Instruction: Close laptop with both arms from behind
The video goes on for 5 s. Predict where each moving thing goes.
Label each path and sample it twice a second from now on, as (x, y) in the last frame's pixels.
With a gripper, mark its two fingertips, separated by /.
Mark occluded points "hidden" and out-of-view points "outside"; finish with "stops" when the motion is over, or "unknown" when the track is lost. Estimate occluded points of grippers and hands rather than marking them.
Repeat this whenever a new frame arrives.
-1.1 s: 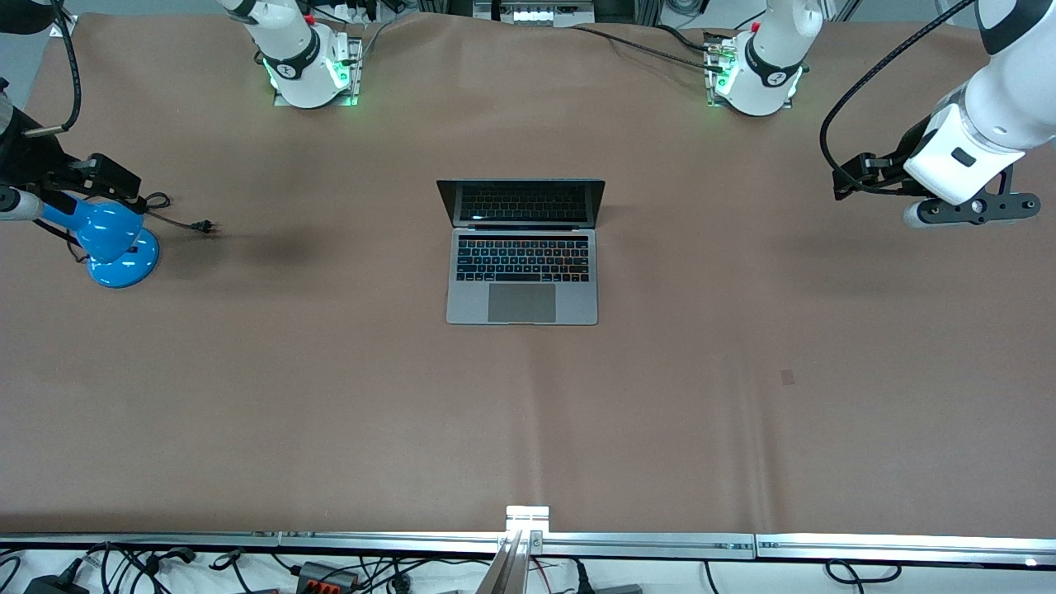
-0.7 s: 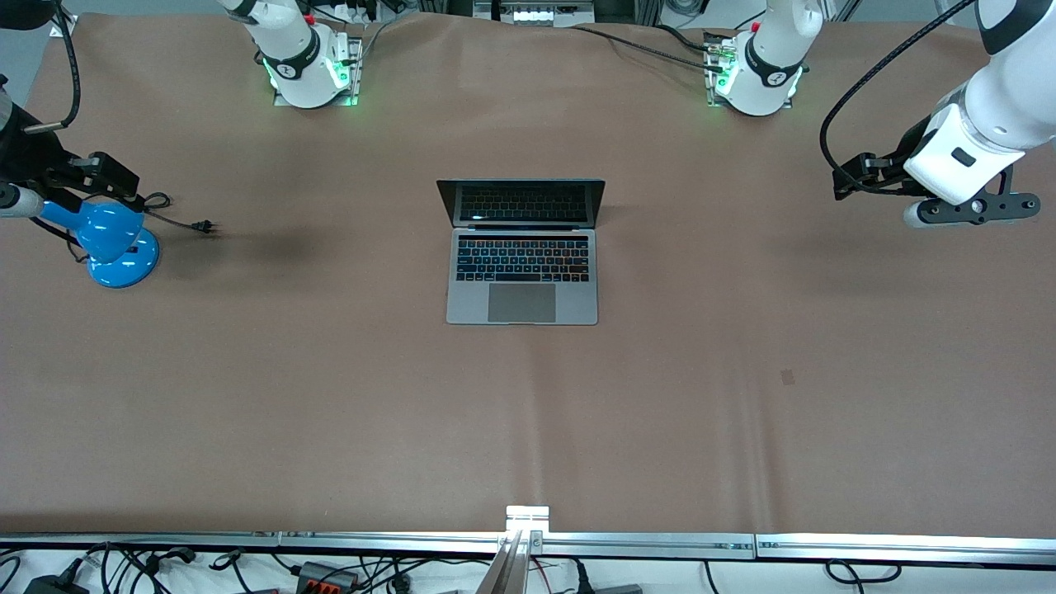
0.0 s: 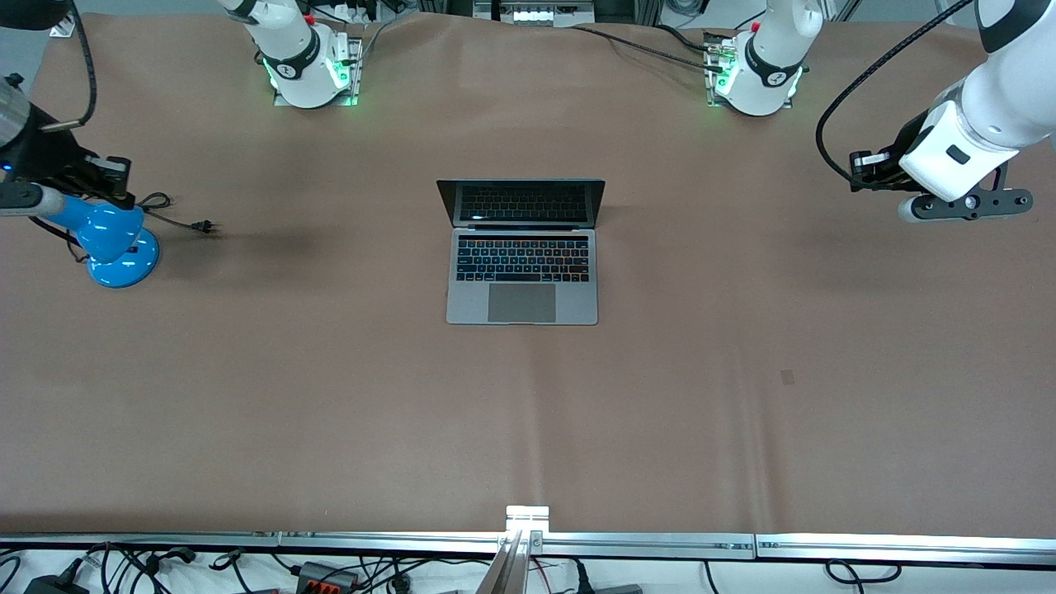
silver laptop: (521, 252) (521, 252) (521, 252) (521, 252) (521, 253) (521, 261) (521, 270) stops
robot's left gripper: (851, 186)/(874, 184) (817, 169)/(818, 169) (658, 175)/(659, 176) (604, 160)/(605, 161) (589, 164)/(589, 164) (578, 191)/(578, 191) (580, 234)/(580, 234) (582, 265)/(583, 266) (581, 276)/(582, 276) (591, 277)/(592, 277) (699, 253)/(700, 253)
robot's right gripper: (130, 204)/(131, 204) (226, 190)/(226, 190) (346, 159)/(347, 159) (427, 141)/(427, 140) (456, 162)/(456, 162) (453, 191)/(454, 191) (453, 233)/(453, 233) (463, 265)/(463, 265) (469, 285)/(470, 285) (470, 288)/(470, 288) (397, 299)/(398, 299)

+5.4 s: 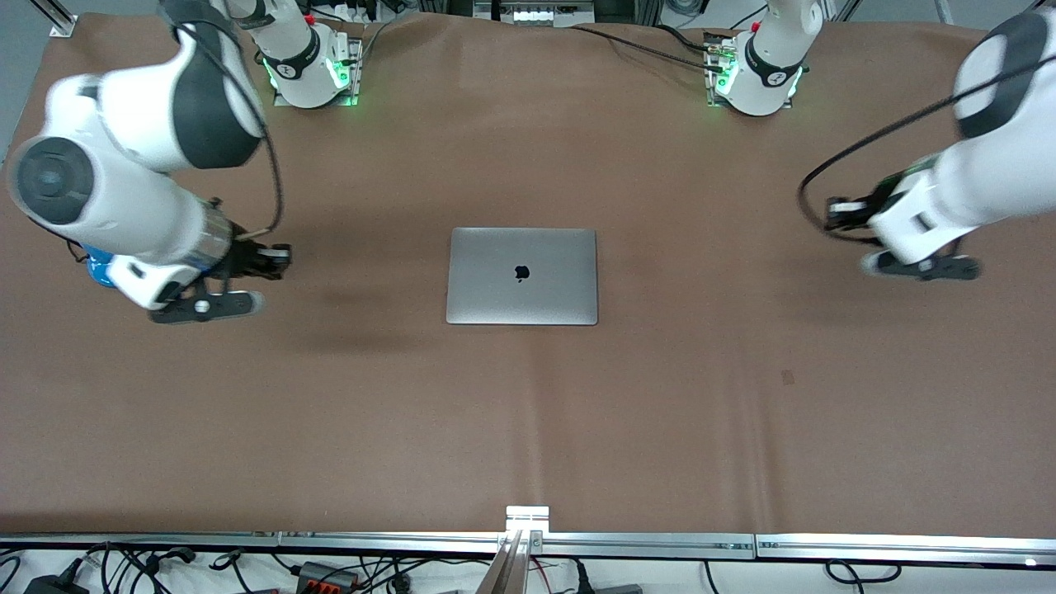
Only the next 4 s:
robot's left gripper: (829, 224)/(843, 225) (882, 215)/(937, 216) (863, 208)/(926, 209) stops
robot's right gripper: (268, 273)/(274, 273) (173, 277)/(221, 276) (84, 284)/(146, 286) (87, 267)/(151, 268) (90, 223)/(153, 225) (87, 223)/(152, 223) (85, 219)/(149, 219) (83, 218)/(148, 219) (77, 217)/(141, 219)

